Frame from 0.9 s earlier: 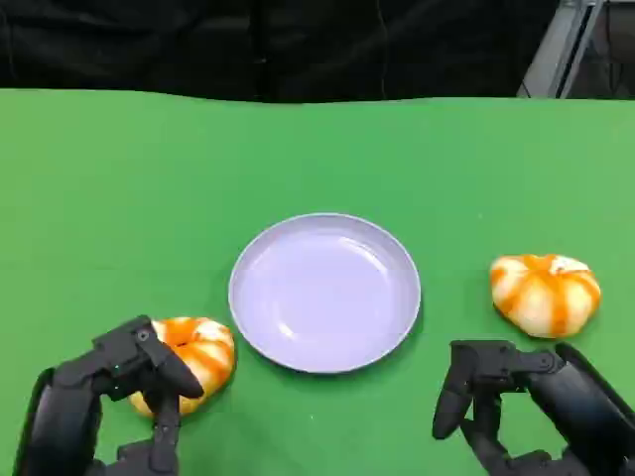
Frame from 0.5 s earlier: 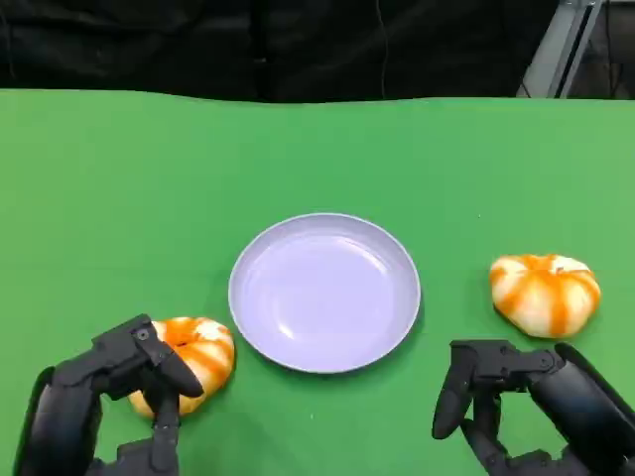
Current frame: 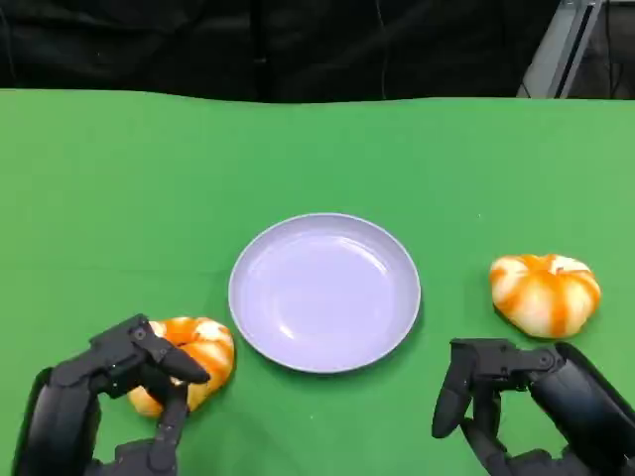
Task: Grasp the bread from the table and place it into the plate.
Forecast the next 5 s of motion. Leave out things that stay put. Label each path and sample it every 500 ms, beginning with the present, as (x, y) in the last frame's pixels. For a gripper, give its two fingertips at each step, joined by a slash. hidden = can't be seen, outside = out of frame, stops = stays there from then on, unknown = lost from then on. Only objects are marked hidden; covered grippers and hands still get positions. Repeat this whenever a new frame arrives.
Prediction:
orange-striped bread roll: (179, 366) (179, 366) (178, 364) (176, 352) (173, 339) (212, 300) (282, 259) (309, 276) (325, 308) (330, 315) (330, 316)
left gripper: (182, 385)/(208, 379) (219, 420)/(212, 314) (205, 426)/(212, 319) (188, 392)/(202, 322) (195, 368)/(199, 316) (232, 334)/(238, 284) (297, 296)/(309, 245) (301, 303)/(329, 225) (290, 321)/(335, 210) (241, 335)/(289, 277) (190, 362)/(235, 355)

